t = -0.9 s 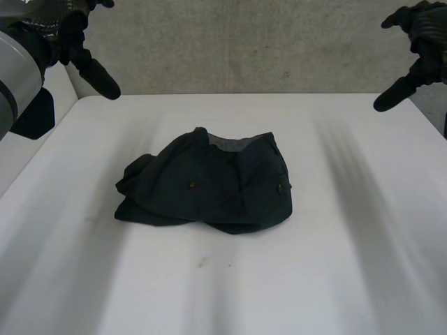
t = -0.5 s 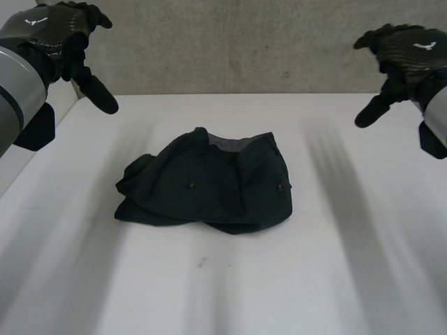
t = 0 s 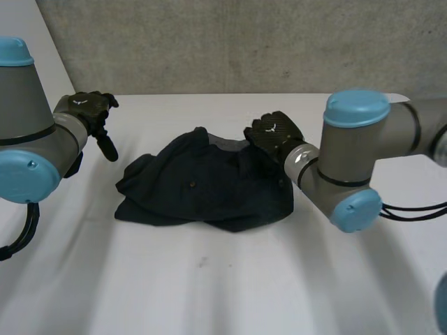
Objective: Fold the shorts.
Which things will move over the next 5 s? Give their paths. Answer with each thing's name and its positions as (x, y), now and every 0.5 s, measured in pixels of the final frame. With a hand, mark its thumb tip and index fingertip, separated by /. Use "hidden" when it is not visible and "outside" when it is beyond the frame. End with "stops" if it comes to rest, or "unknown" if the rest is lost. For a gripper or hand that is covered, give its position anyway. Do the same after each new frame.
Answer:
dark green shorts: (209, 183) (210, 183) (210, 183) (222, 185) (270, 203) (290, 210) (277, 156) (240, 37) (235, 113) (236, 218) (236, 217)
left robot hand: (114, 158)/(117, 105) (116, 158)/(119, 106) (120, 153)/(122, 98) (126, 155)/(128, 99) (150, 175)/(158, 120) (173, 188)/(186, 144) (176, 120)/(183, 94) outside outside (149, 247)/(148, 225) (154, 240)/(161, 218)
right robot hand: (262, 164)/(247, 133) (359, 188)/(343, 170) (277, 154)/(262, 103) (281, 157)/(270, 133) (351, 185)/(326, 134) (322, 191)/(298, 139) (294, 94)/(283, 65) outside outside (310, 275)/(301, 262) (323, 263)/(314, 249)

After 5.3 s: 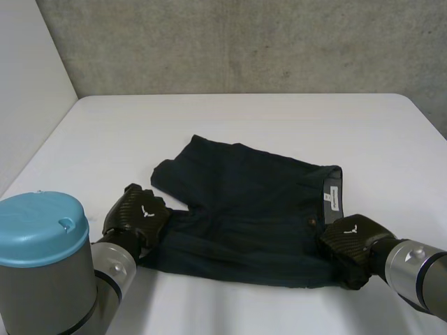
dark green shorts: (236, 217) (234, 159) (217, 174) (217, 66) (223, 97) (228, 195) (245, 213) (254, 196) (255, 193) (276, 196) (289, 199)
left robot hand: (156, 236)/(168, 214) (130, 131)/(140, 108) (140, 94)/(149, 60) outside (172, 184)/(175, 162) (156, 232)/(159, 212) (164, 194)/(169, 168) (207, 150)/(212, 118) (192, 179)/(201, 129) (168, 203)/(181, 139) (160, 189)/(172, 122)
right robot hand: (331, 255)/(321, 241) (357, 114)/(346, 94) (328, 103)/(317, 86) outside (298, 179)/(290, 163) (308, 228)/(299, 213) (321, 228)/(309, 212) (334, 190)/(319, 152) (337, 206)/(324, 170) (364, 209)/(352, 182) (329, 196)/(315, 176)

